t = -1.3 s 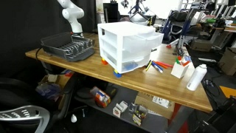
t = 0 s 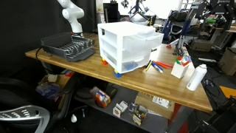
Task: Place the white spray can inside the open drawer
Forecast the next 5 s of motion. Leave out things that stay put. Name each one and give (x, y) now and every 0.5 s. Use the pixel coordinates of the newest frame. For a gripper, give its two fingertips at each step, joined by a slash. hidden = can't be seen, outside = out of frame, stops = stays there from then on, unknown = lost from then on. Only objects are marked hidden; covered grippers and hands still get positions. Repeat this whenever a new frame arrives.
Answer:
white spray can: (197, 78) (197, 78) (197, 78) (197, 78) (197, 78) (197, 77) (197, 77) (197, 77) (197, 70) (198, 55) (199, 33)
black robot gripper: (198, 17)/(232, 23) (195, 33)/(224, 41) (192, 48)/(217, 57) (192, 50)/(217, 60) (193, 55)/(217, 66) (195, 60)/(217, 71) (195, 62)/(213, 72) (196, 65)/(210, 73) (199, 60)/(210, 67) (205, 44)/(211, 50) (212, 20)/(213, 23)

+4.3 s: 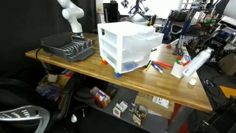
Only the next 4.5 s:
white spray can: (197, 63) (198, 40) (199, 17) (180, 14) (167, 16) (159, 19) (153, 24) (150, 28) (148, 32) (147, 34)
black robot gripper: (202, 52)/(211, 58) (209, 28)/(212, 32) (216, 4)/(214, 6) (193, 2)/(196, 3) (177, 4)/(182, 6) (168, 7)/(174, 9) (160, 13)/(166, 14) (157, 18)/(162, 20) (153, 21)/(160, 25) (151, 22)/(160, 26)

